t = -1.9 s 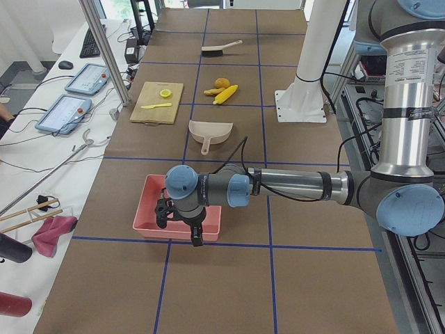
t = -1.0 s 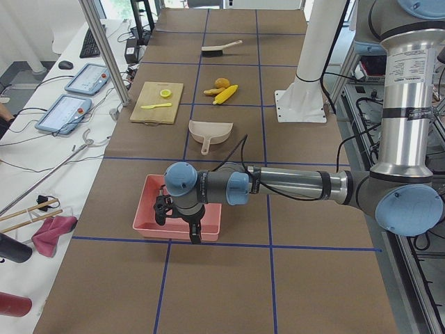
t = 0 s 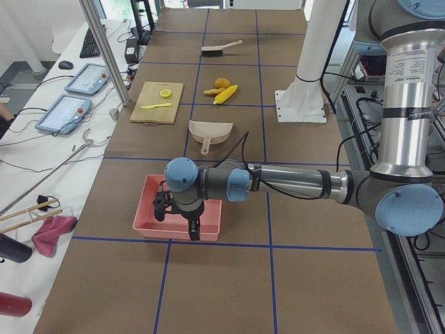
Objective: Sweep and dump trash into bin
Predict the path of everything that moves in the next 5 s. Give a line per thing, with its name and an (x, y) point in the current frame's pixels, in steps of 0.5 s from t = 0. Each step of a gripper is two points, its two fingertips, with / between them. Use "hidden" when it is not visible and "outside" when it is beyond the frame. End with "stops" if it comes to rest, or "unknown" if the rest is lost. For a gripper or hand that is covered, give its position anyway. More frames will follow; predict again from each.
robot's left gripper: (197, 235)/(197, 211) (196, 233)/(196, 208) (197, 213)/(198, 189) (193, 186)/(196, 164) (188, 160)/(198, 142) (182, 124)/(200, 116) (184, 118)/(205, 117) (186, 125)/(206, 123) (192, 133)/(211, 131) (198, 141)/(216, 139) (203, 147)/(221, 144)
robot's right gripper: (232, 8)/(232, 1) (233, 13)/(232, 8) (234, 28)/(233, 21) (233, 40)/(233, 32) (231, 44)/(230, 37) (233, 47)/(233, 39) (235, 49)/(234, 42) (235, 49)/(235, 45) stops

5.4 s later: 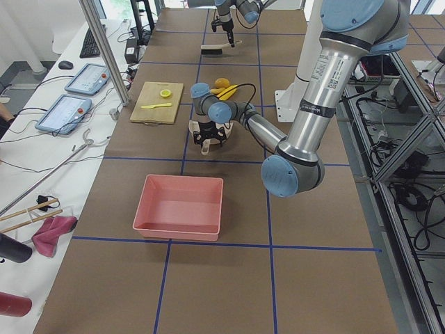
beige dustpan: (210, 134) (209, 134) (208, 127) (210, 122) (213, 118) (215, 115) (216, 114) stops
hand brush with black bristles: (218, 48) (215, 44) (214, 40) (220, 42) (228, 46) (234, 52) (237, 62) (240, 71) (239, 77) (237, 82) (236, 86)
robot's left gripper: (204, 149)/(221, 146) (209, 151)/(216, 150) (208, 145)/(215, 145) (206, 132)/(212, 131) (210, 130)/(216, 129) (213, 130)/(219, 129) (213, 129)/(219, 129) stops
robot's right gripper: (234, 48)/(234, 46) (231, 45)/(231, 43) (231, 41)/(231, 39) (235, 38)/(234, 36) (243, 40)/(242, 39) (253, 51)/(253, 50) (256, 61)/(256, 59) (256, 73)/(256, 71) (255, 77)/(255, 75) (252, 82)/(252, 80) (249, 89)/(249, 87)

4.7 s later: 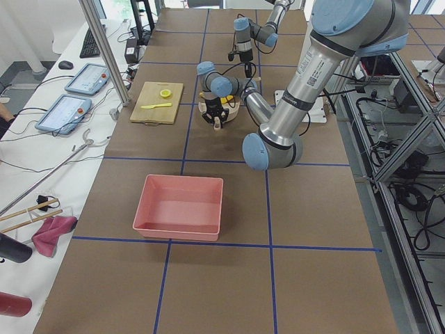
hand brush with black bristles: (236, 83) (235, 87) (235, 89) (233, 87) (229, 83) (226, 79) (222, 79) (217, 79) (216, 81) (217, 86) (221, 89)
tan toy ginger root: (208, 95) (207, 97) (205, 100) (204, 101) (204, 103) (204, 104) (204, 105) stops
robot's right gripper: (251, 84)/(251, 83) (249, 91)/(249, 90) (250, 97)/(250, 95) (251, 98)/(252, 96) (248, 91)/(249, 89) (239, 78)/(240, 76) (226, 75)/(226, 73) (228, 76)/(228, 74) (230, 77)/(229, 75) (232, 81)/(231, 79) (238, 89)/(238, 86)

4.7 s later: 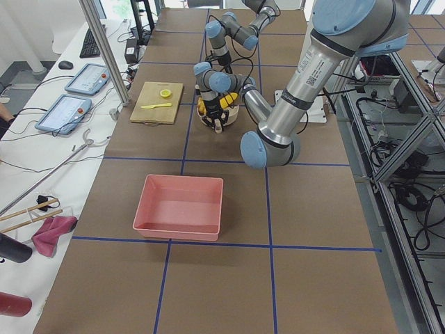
hand brush with black bristles: (218, 88) (222, 90) (227, 91) (232, 92) (231, 82) (230, 71) (233, 70) (235, 73) (232, 80) (231, 88) (230, 93)
yellow toy corn cob: (227, 101) (229, 103) (232, 105) (234, 106) (230, 104) stops
robot's right gripper: (234, 84)/(233, 81) (242, 92)/(241, 89) (250, 97)/(249, 95) (253, 98)/(252, 95) (248, 89)/(248, 86) (247, 73)/(247, 70) (256, 72)/(257, 68) (251, 74)/(251, 71) (244, 80)/(243, 77) (246, 88)/(245, 85) (252, 93)/(252, 90)

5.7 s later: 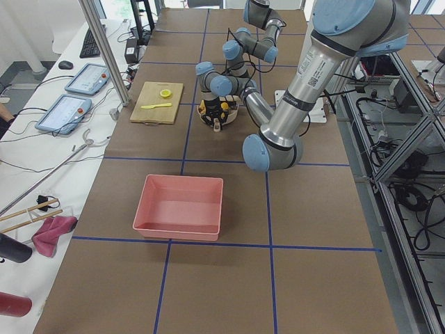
beige dustpan: (218, 115) (216, 115) (215, 114) (214, 114) (210, 109) (204, 102) (198, 95) (188, 95) (175, 99) (169, 110) (170, 129)
hand brush with black bristles: (229, 97) (229, 96) (226, 83) (223, 69) (221, 61) (220, 55) (219, 50) (219, 50) (218, 52) stops
yellow toy corn cob: (222, 106) (222, 106) (221, 106) (220, 106) (216, 102) (210, 94) (204, 87) (196, 88) (186, 93) (181, 103) (182, 119)
brown toy potato: hidden hidden hidden hidden hidden hidden (196, 89) (189, 92) (177, 97) (171, 108) (172, 128)
tan toy ginger root: (202, 107) (202, 107) (201, 105) (200, 104) (196, 98) (191, 91) (187, 83) (176, 85) (163, 91) (156, 103) (155, 125)
robot's left gripper: (216, 130)/(221, 129) (214, 130)/(220, 129) (213, 130)/(219, 129) (212, 129)/(217, 129) (210, 129)/(216, 129) (208, 123)/(214, 123) (207, 114)/(213, 114) (197, 112)/(203, 112) (187, 118)/(193, 117) (188, 129)/(195, 125) (192, 145)/(198, 140)
robot's right gripper: (251, 101)/(251, 97) (252, 101)/(252, 97) (251, 92)/(251, 88) (243, 76)/(244, 73) (234, 53)/(234, 50) (235, 44)/(235, 41) (236, 47)/(236, 44) (234, 51)/(234, 49) (232, 54)/(232, 52) stops

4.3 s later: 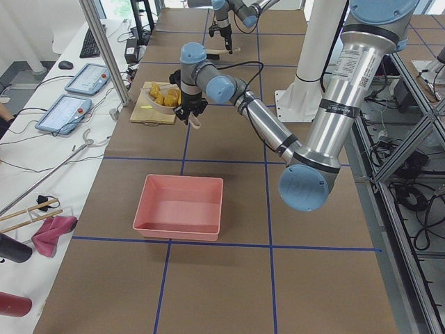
beige dustpan: (168, 102) (169, 120) (171, 139) (179, 158) (195, 177) (197, 194) (189, 212) (183, 221) (178, 226) (174, 229) (179, 227)
yellow toy corn cob: (180, 96) (181, 112) (183, 127) (192, 143) (208, 157) (211, 172) (205, 187) (200, 197) (197, 205) (192, 211) (184, 209)
brown toy potato: (171, 99) (172, 119) (173, 139) (181, 158) (196, 178) (198, 196) (190, 213) (182, 222) (174, 227) (166, 229) (164, 220)
tan toy ginger root: (156, 94) (155, 115) (155, 137) (162, 156) (177, 175) (179, 192) (173, 207) (166, 215) (159, 220) (153, 222) (155, 213)
robot's left gripper: (187, 124)/(193, 122) (190, 136)/(196, 132) (196, 160)/(202, 155) (207, 186)/(214, 180) (224, 210)/(231, 204) (232, 227)/(239, 221) (220, 243)/(228, 236) (205, 257)/(213, 251) (191, 261)/(200, 255) (184, 259)/(194, 254) (168, 240)/(178, 237)
robot's right gripper: (232, 55)/(232, 53) (233, 56)/(233, 54) (233, 56)/(233, 53) (232, 56)/(233, 53) (230, 55)/(232, 49) (220, 43)/(221, 37) (219, 22)/(218, 15) (228, 14)/(227, 6) (231, 11)/(230, 5) stops

